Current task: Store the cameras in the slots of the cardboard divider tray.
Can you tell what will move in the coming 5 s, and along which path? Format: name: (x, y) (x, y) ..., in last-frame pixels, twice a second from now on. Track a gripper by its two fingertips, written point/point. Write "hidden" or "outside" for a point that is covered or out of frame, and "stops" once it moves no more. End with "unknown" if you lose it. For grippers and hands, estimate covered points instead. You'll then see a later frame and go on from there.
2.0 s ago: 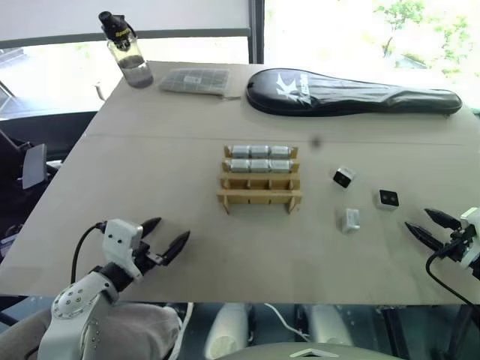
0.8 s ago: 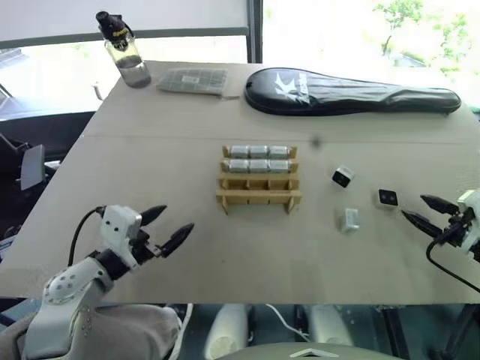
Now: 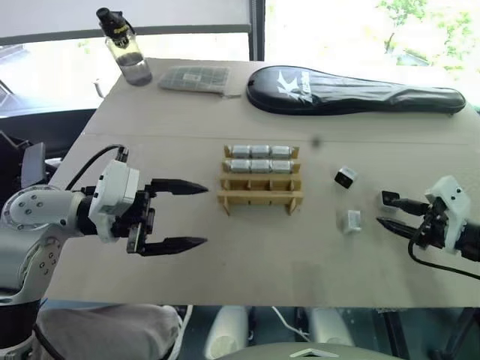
small silver camera: (353, 221) (349, 220) (349, 220) (347, 218) (289, 167) (245, 177) (225, 183) (222, 184) (222, 184) (227, 182) (232, 179)
small silver camera with black face: (389, 200) (385, 200) (385, 200) (385, 200) hidden hidden hidden (373, 195) (370, 193) hidden (384, 195)
small silver camera with black face: (346, 177) (341, 177) (341, 177) (341, 177) hidden hidden hidden hidden hidden (335, 175) (338, 174)
left gripper: (209, 190)/(208, 240) (216, 177)/(211, 220) (220, 181)/(214, 223) (215, 183)/(210, 226) (199, 182)/(202, 224) (172, 186)/(181, 227) (156, 184)/(169, 224) (157, 181)/(170, 220) (160, 178)/(173, 216) (168, 173)/(179, 211) (180, 174)/(187, 213)
right gripper: (376, 218)/(391, 202) (361, 235)/(386, 225) (331, 227)/(361, 220) (339, 223)/(355, 218) (287, 177)/(290, 164) (245, 186)/(246, 171) (227, 190)/(227, 175) (224, 192)/(224, 174) (231, 194)/(230, 171) (253, 189)/(251, 162) (356, 181)/(378, 164)

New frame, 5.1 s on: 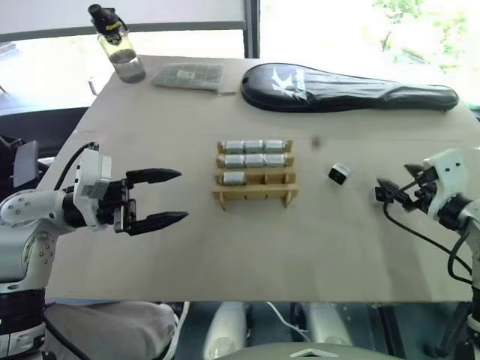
small silver camera with black face: (384, 195) (379, 195) (380, 194) (372, 188) (322, 176) (279, 193) (267, 194) (256, 195) (255, 195) (255, 194) (255, 182)
left gripper: (182, 174)/(189, 214) (192, 174)/(195, 213) (192, 175)/(195, 214) (200, 162)/(206, 199) (238, 142)/(247, 172) (260, 161)/(265, 187) (259, 168)/(261, 196) (259, 175)/(259, 198) (260, 181)/(260, 194) (262, 183)/(261, 193) (261, 173)/(261, 183)
right gripper: (377, 179)/(403, 165) (365, 196)/(393, 195) (360, 195)/(387, 192) (360, 191)/(378, 185) (312, 185)/(325, 162) (276, 203)/(279, 178) (264, 203)/(265, 179) (253, 204)/(253, 180) (253, 204)/(253, 179) (255, 205)/(253, 173) (275, 205)/(279, 166)

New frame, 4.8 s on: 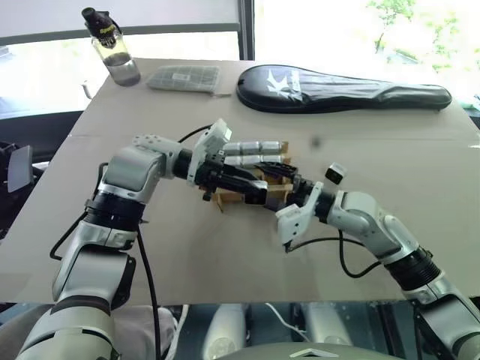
small silver camera with black face: (256, 193) (254, 167) (256, 165) (257, 171) (258, 176) (255, 179) (250, 180) (255, 179) (256, 179) (251, 180) (251, 180)
small silver camera with black face: (335, 173) (337, 173) (338, 174) (339, 174) (340, 175) (337, 174) (332, 173) (337, 174) (338, 174) (325, 167) (290, 168)
left gripper: (263, 184)/(262, 193) (258, 156)/(259, 168) (258, 155)/(261, 167) (259, 161)/(262, 174) (259, 168)/(263, 180) (248, 157)/(250, 180) (224, 160)/(224, 197) (195, 165)/(206, 202) (178, 173)/(195, 210) (177, 172)/(194, 209) (178, 164)/(195, 202)
right gripper: (259, 205)/(253, 165) (299, 205)/(317, 169) (321, 216)/(339, 182) (335, 229)/(350, 195) (348, 243)/(361, 208) (346, 230)/(364, 199) (341, 209)/(361, 183) (332, 191)/(348, 170) (331, 181)/(342, 166) (319, 173)/(329, 160) (284, 176)/(292, 160)

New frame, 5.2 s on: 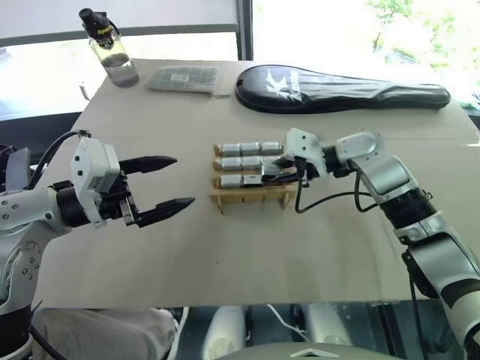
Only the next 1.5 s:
right gripper: (267, 181)/(272, 164) (272, 185)/(275, 167) (280, 192)/(281, 169) (292, 197)/(291, 166)

